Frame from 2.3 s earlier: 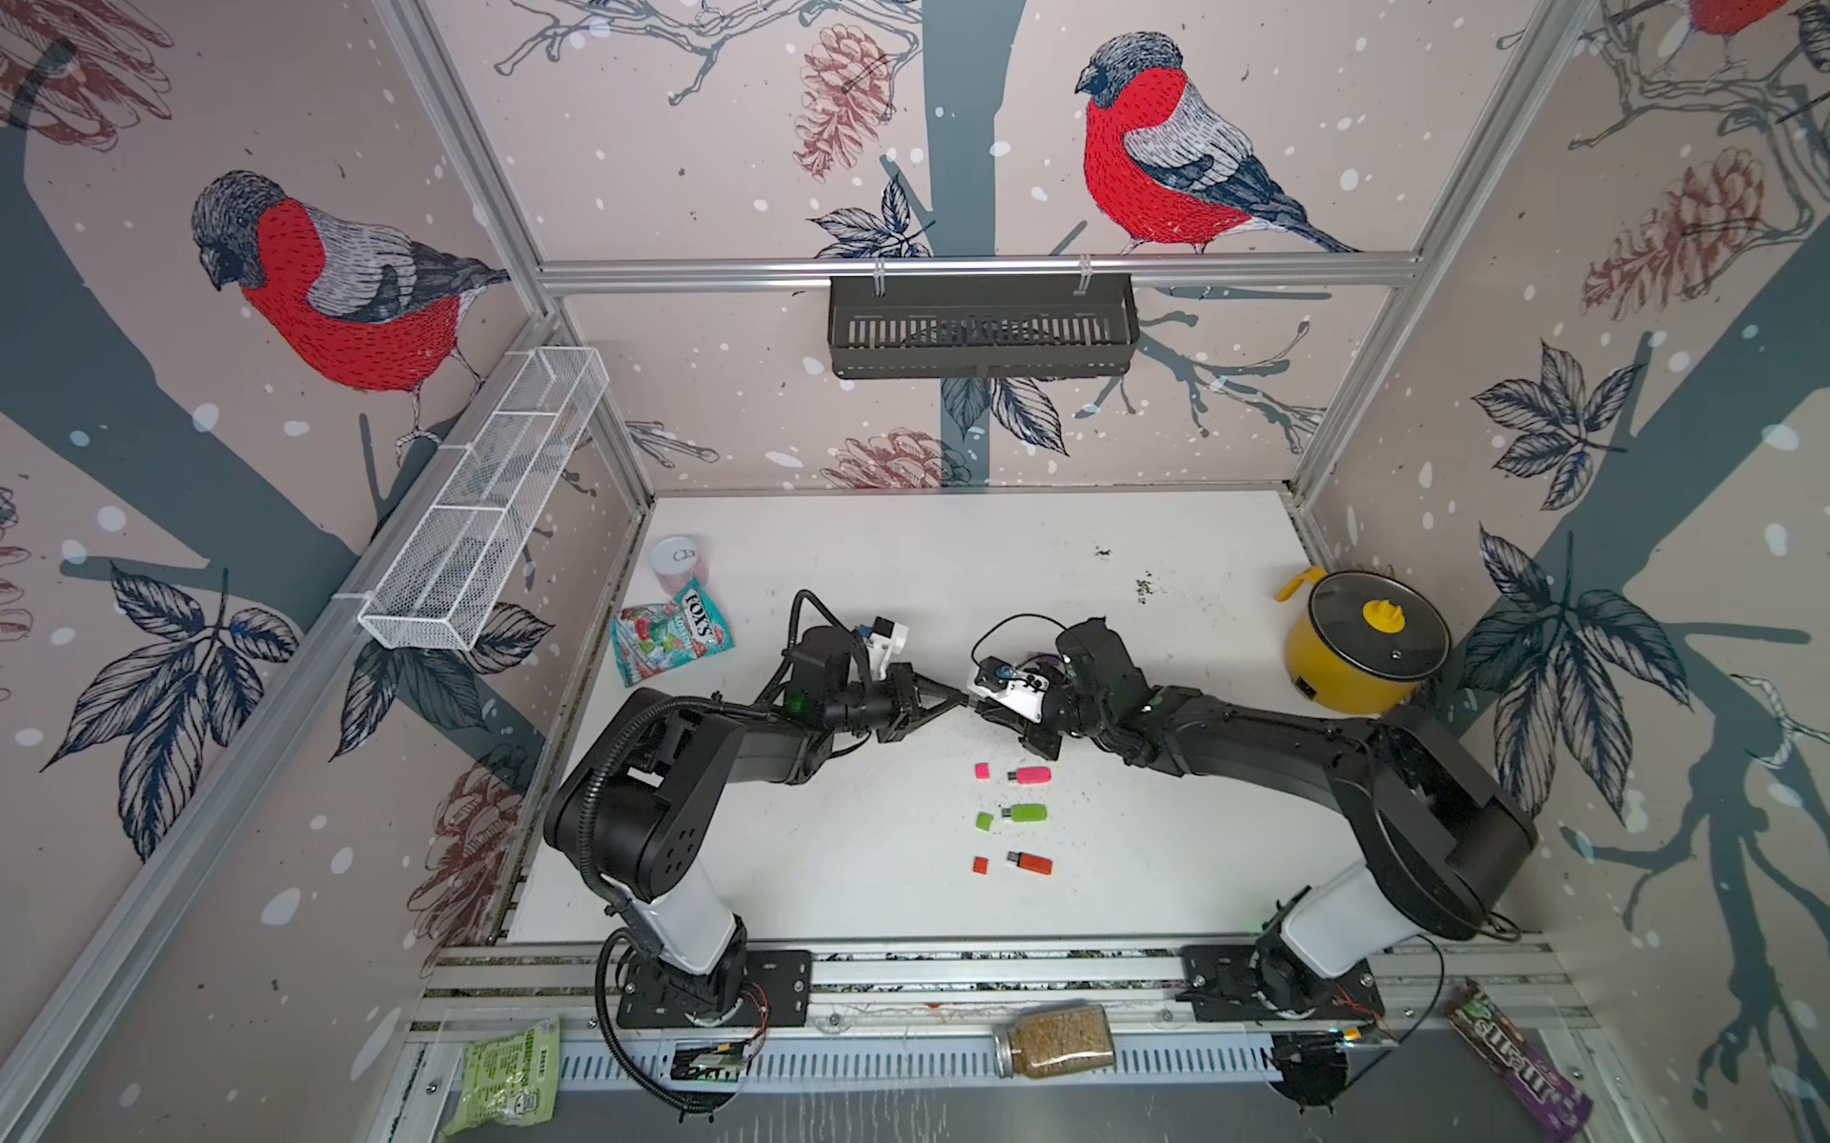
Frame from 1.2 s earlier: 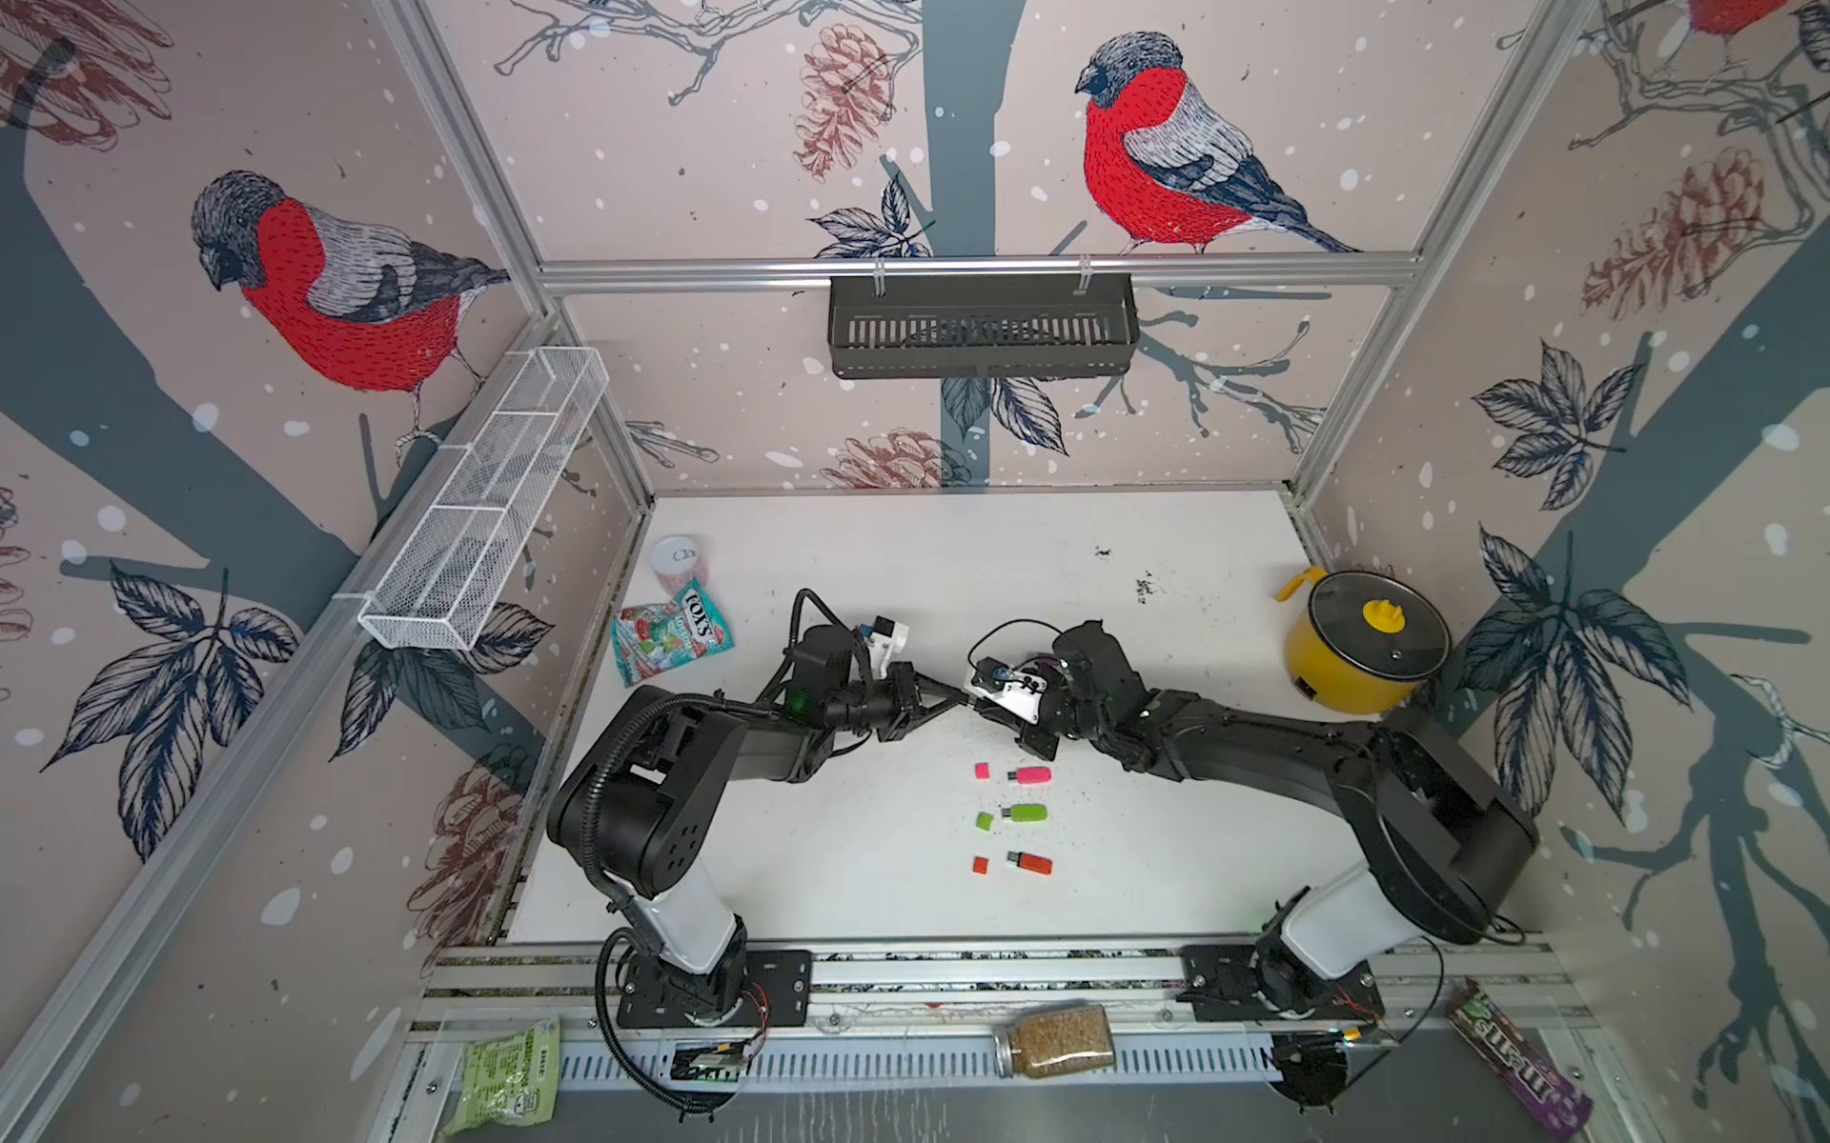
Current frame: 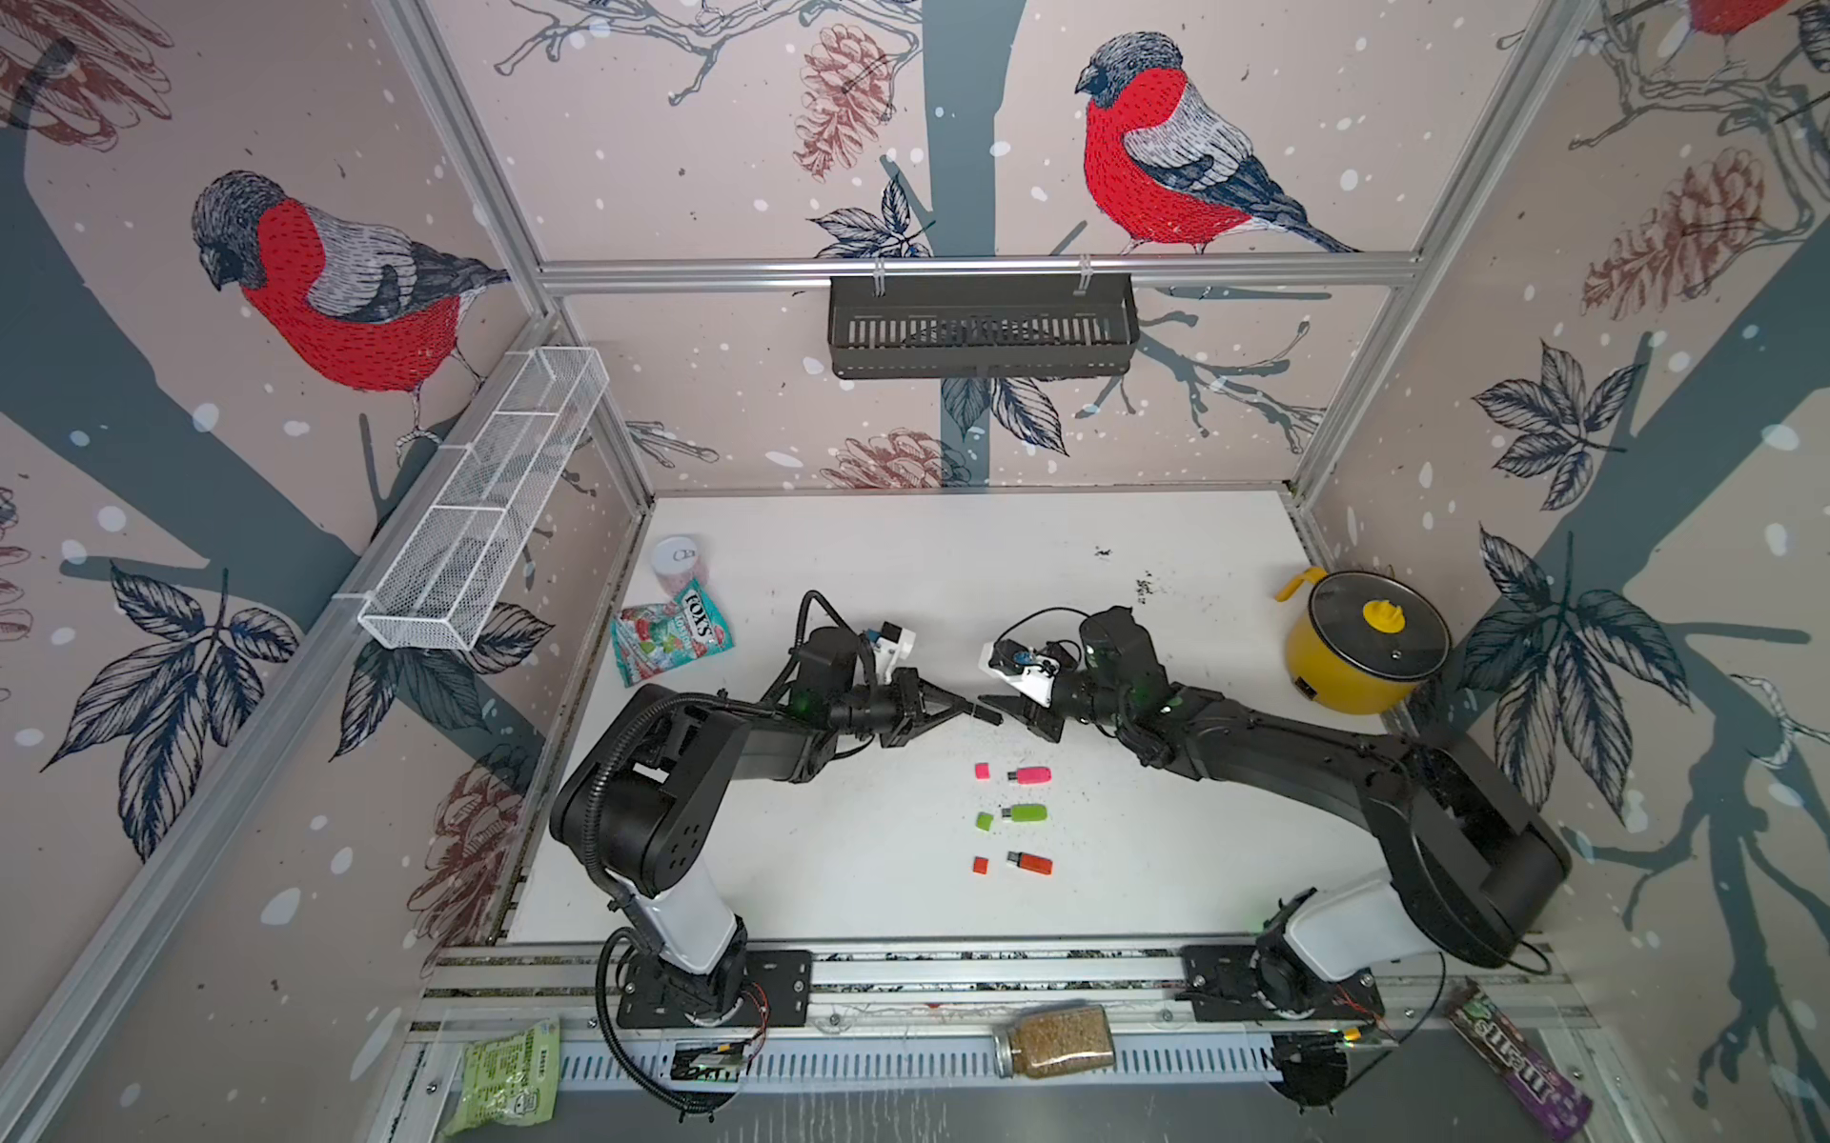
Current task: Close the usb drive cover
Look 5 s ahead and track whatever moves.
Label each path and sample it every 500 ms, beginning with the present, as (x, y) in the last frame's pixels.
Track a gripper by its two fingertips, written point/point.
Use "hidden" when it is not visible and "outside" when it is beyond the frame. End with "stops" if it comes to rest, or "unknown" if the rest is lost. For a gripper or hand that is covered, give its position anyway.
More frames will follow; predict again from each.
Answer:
dark usb drive: (987, 712) (987, 712) (987, 712) (986, 711) (984, 709) (1005, 712) (1030, 708) (1026, 703) (1016, 706) stops
robot's right gripper: (981, 697)/(990, 669) (990, 734)/(997, 703) (981, 724)/(985, 707) (978, 720)/(981, 709) (982, 716)/(985, 705) (1010, 725)/(1013, 714) (1041, 722)/(1044, 711) (1039, 710)/(1042, 699) (1022, 720)/(1024, 708) stops

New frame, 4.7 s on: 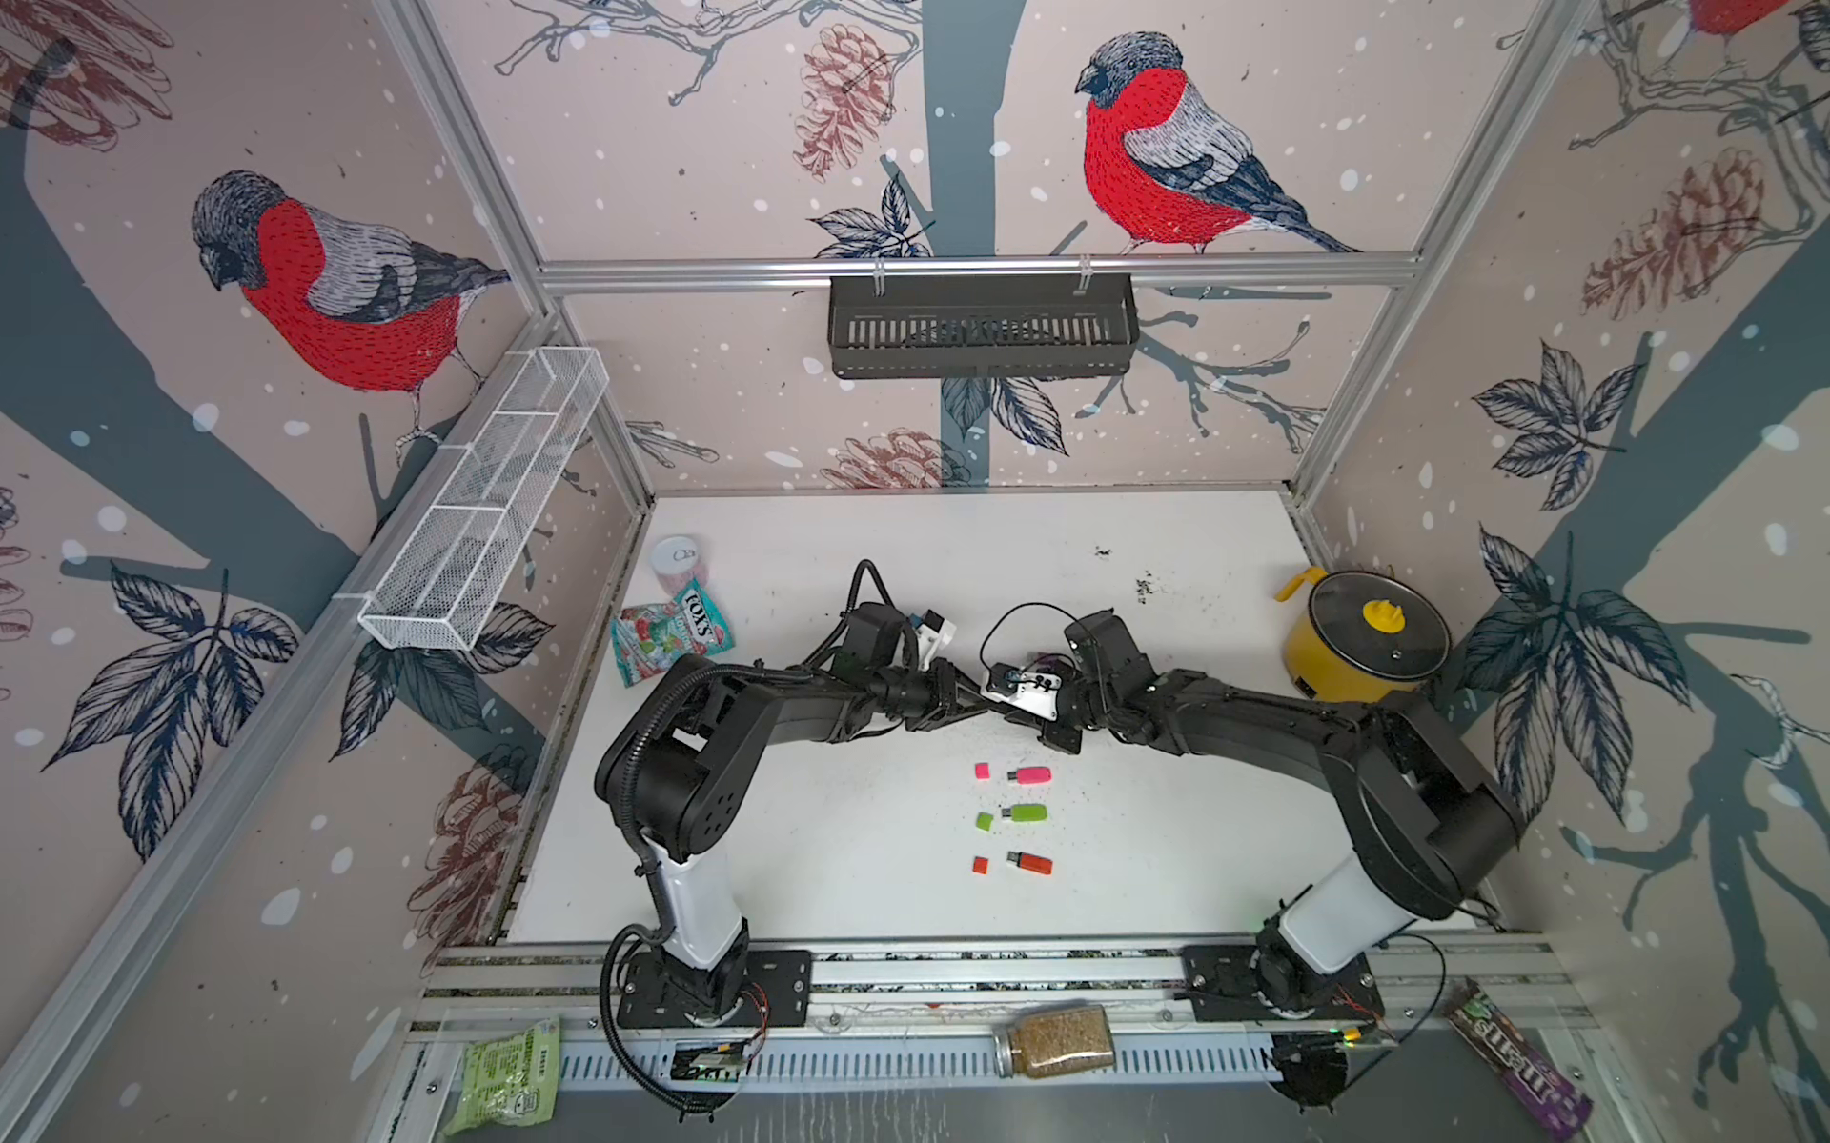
robot's left gripper: (989, 706)/(995, 702) (994, 703)/(996, 702) (998, 696)/(1000, 695) (1000, 695)/(1002, 694) (994, 698)/(1011, 688) (974, 690)/(998, 679) (947, 702)/(972, 691) stops
robot's right gripper: (1008, 717)/(1010, 706) (1007, 716)/(1009, 705) (1007, 707)/(1010, 696) (1009, 707)/(1012, 696) (1009, 705)/(1011, 694) (1038, 690)/(1041, 679) (1041, 707)/(1044, 697) (1038, 704)/(1042, 691) (1037, 704)/(1041, 691) (1044, 708)/(1047, 697) (1046, 720)/(1052, 697)

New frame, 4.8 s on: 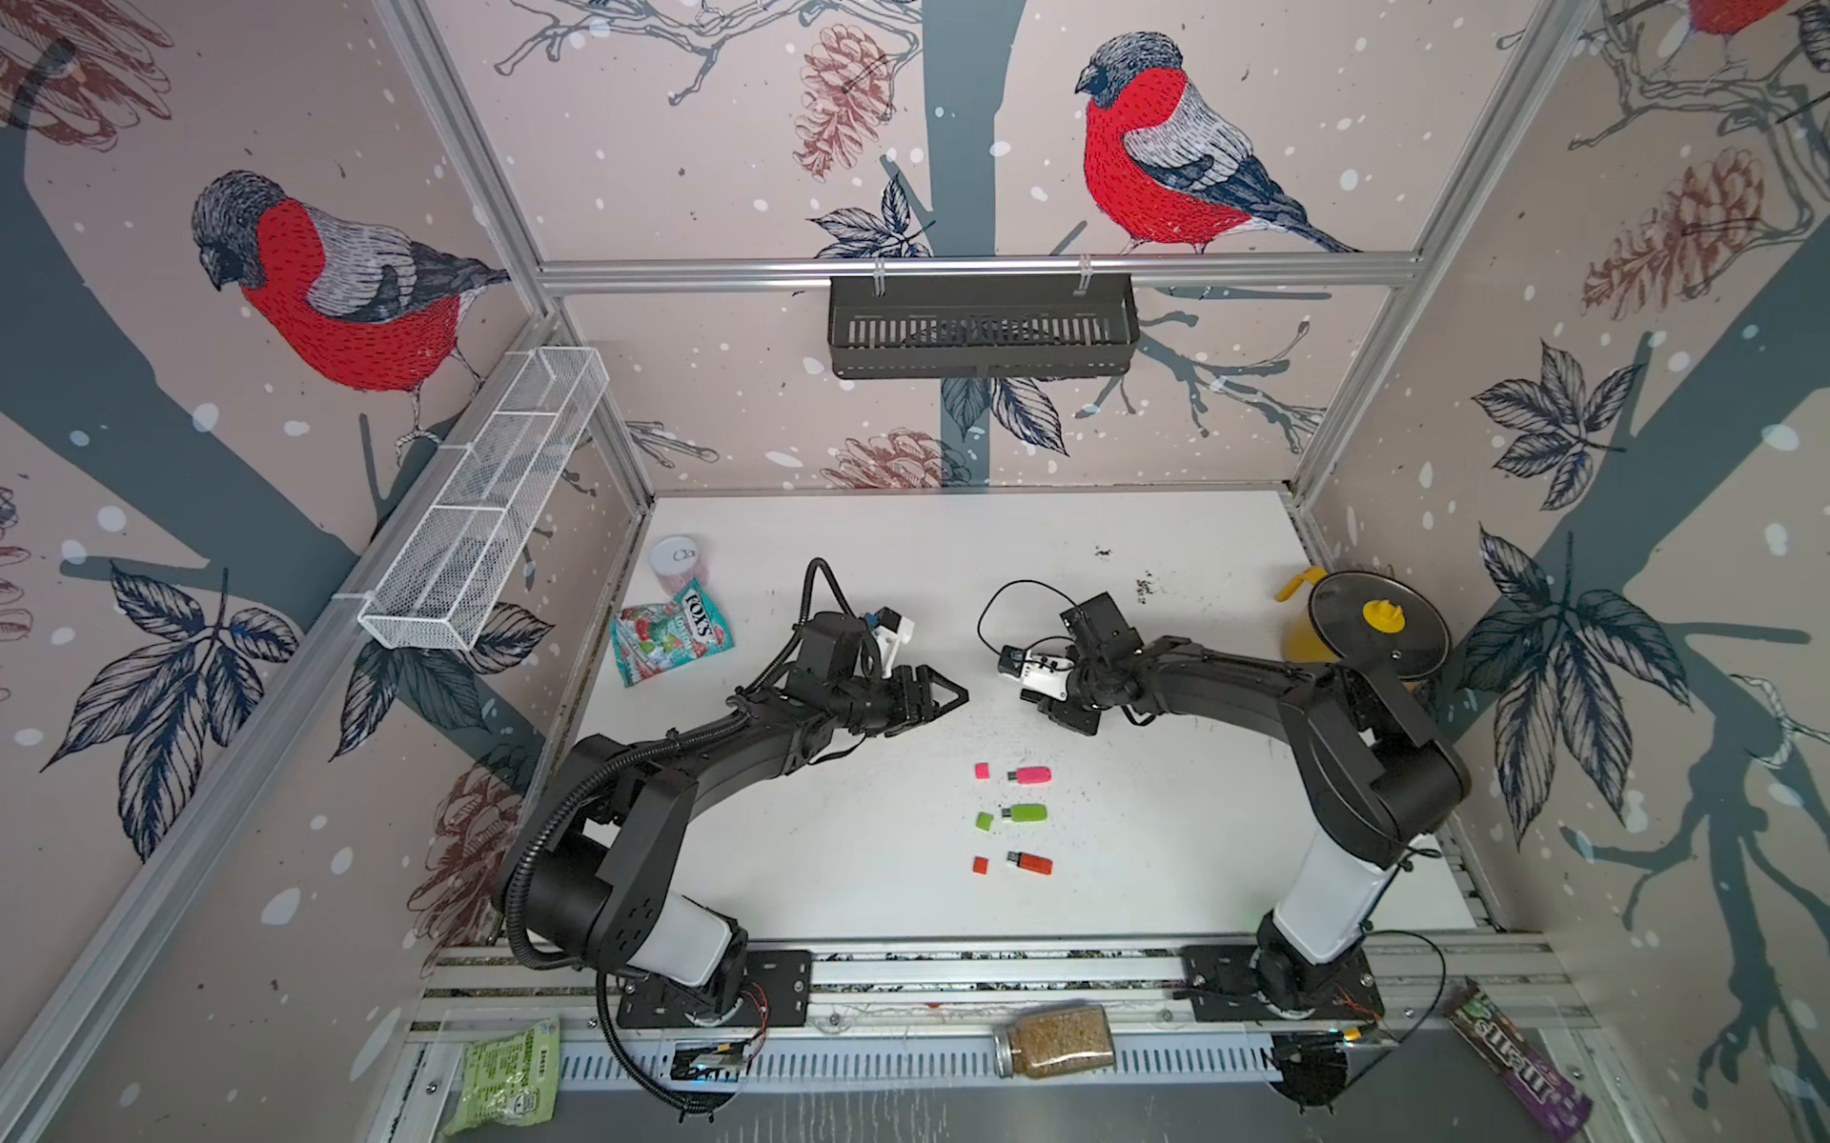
robot's left gripper: (941, 706)/(966, 696) (935, 716)/(960, 706) (929, 724)/(953, 711) (928, 726)/(952, 713) (928, 728)/(952, 714) (928, 729)/(952, 715) (928, 728)/(952, 714) (915, 733)/(938, 718) stops
robot's right gripper: (1043, 713)/(1049, 690) (1049, 718)/(1055, 693) (1047, 716)/(1055, 691) (1042, 712)/(1050, 688) (1047, 712)/(1055, 690) (1052, 712)/(1060, 690) (1056, 711)/(1064, 688) (1006, 747)/(1010, 720) (990, 772)/(992, 743) (984, 783)/(984, 753) (980, 779)/(980, 756)

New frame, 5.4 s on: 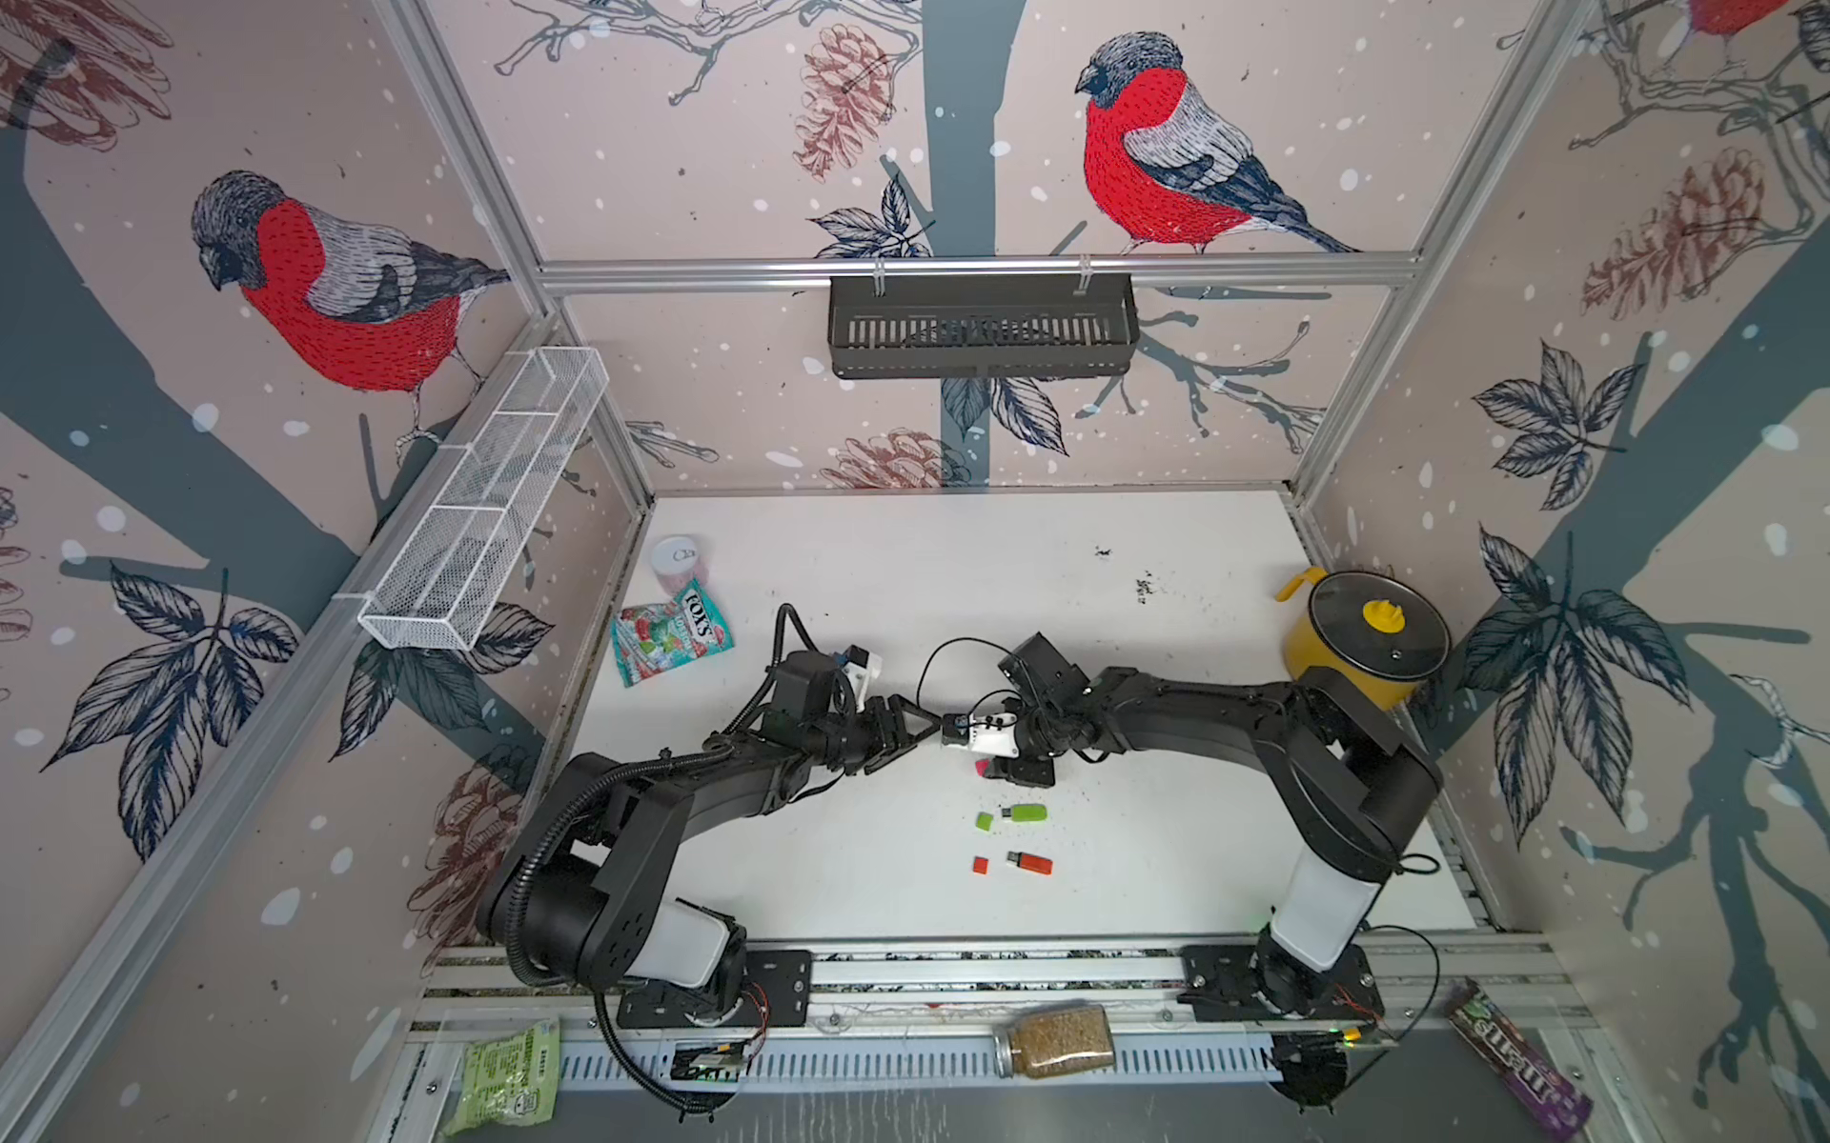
robot's left gripper: (918, 739)/(940, 723) (920, 743)/(942, 727) (922, 743)/(944, 727) (922, 743)/(944, 727) (922, 743)/(944, 726) (935, 750)/(952, 734) (951, 758)/(962, 746) (959, 755)/(966, 747) stops

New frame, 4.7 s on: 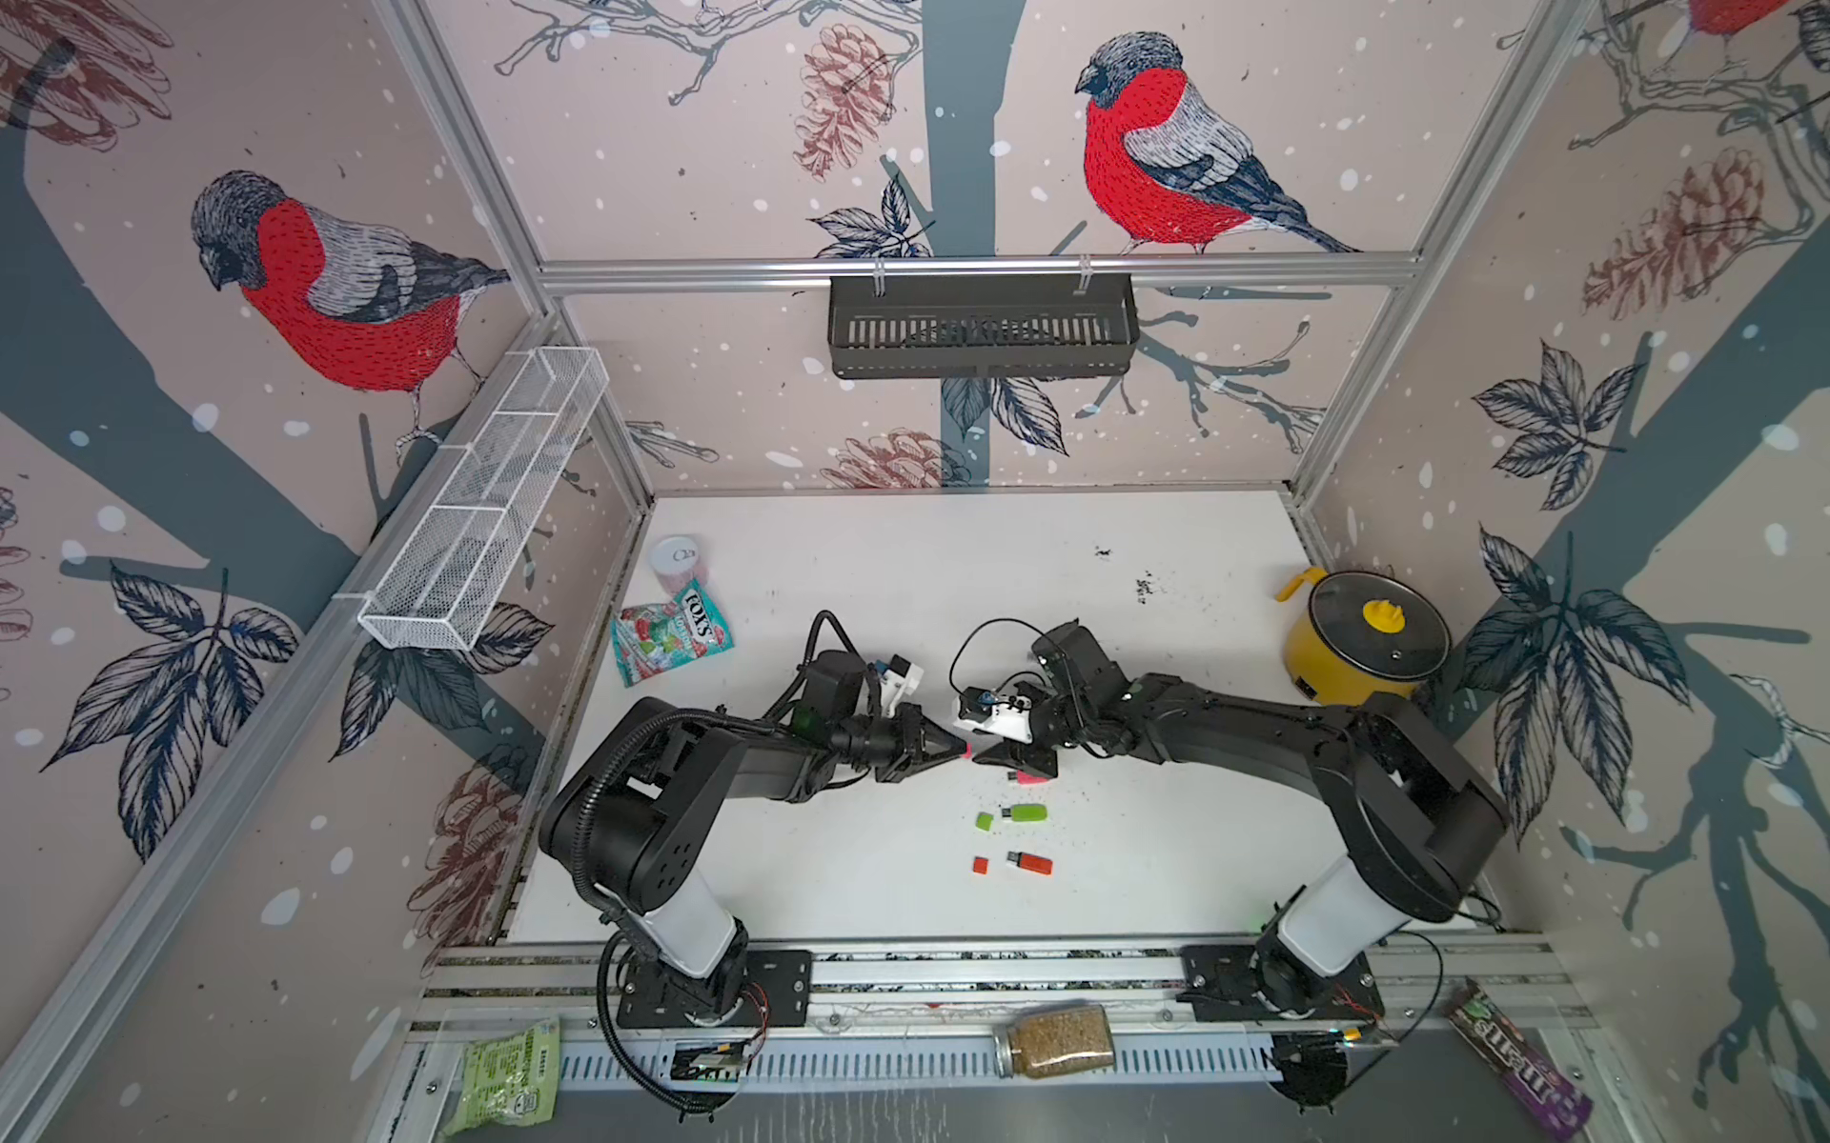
pink usb drive: (1029, 774) (1029, 774) (1029, 774) (1026, 766) (1014, 753) (991, 754) stops
robot's right gripper: (976, 760)/(977, 733) (1037, 782)/(1037, 753) (1038, 786)/(1039, 758) (1030, 778)/(1030, 760) (1010, 752)/(1010, 739) (995, 762)/(996, 749) stops

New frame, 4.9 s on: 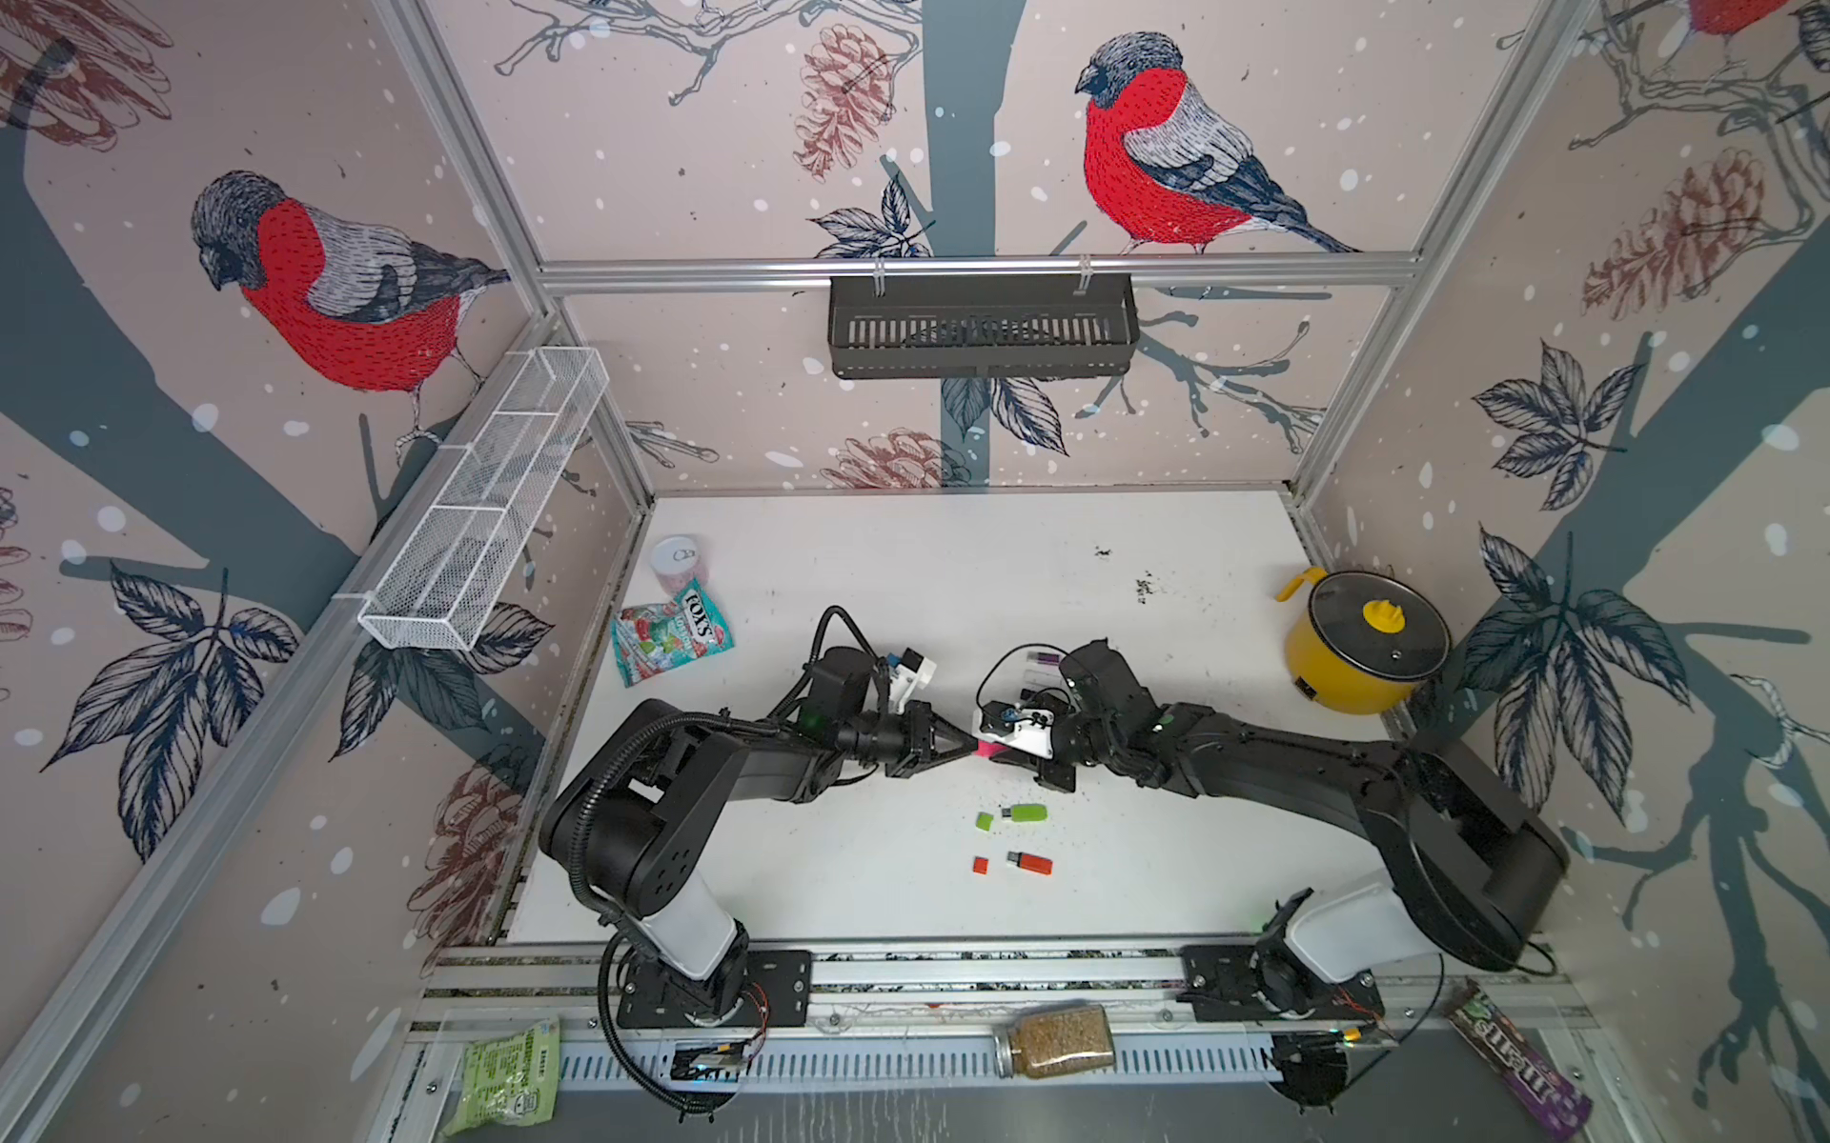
pink usb drive: (998, 752) (998, 749) (1005, 744) (1016, 720) (1023, 717) (1026, 720) (1026, 720) (1026, 720) hidden hidden hidden
pink usb cap: (978, 746) (980, 743) (988, 741) (1001, 715) (1012, 711) (1015, 717) (1015, 717) (1015, 717) hidden hidden hidden
robot's left gripper: (976, 748)/(978, 747) (978, 747)/(980, 746) (981, 743)/(984, 741) (953, 731)/(972, 722) (939, 736)/(958, 726) (938, 739)/(957, 729) (938, 737)/(957, 727) (925, 732)/(944, 723) (905, 733)/(924, 722) stops
robot's right gripper: (990, 756)/(991, 743) (989, 753)/(990, 740) (995, 753)/(996, 741) (1010, 725)/(1012, 712) (1026, 723)/(1029, 711) (1028, 730)/(1031, 717) (1031, 732)/(1038, 709) (1008, 779)/(1012, 751) (986, 826)/(987, 792) stops

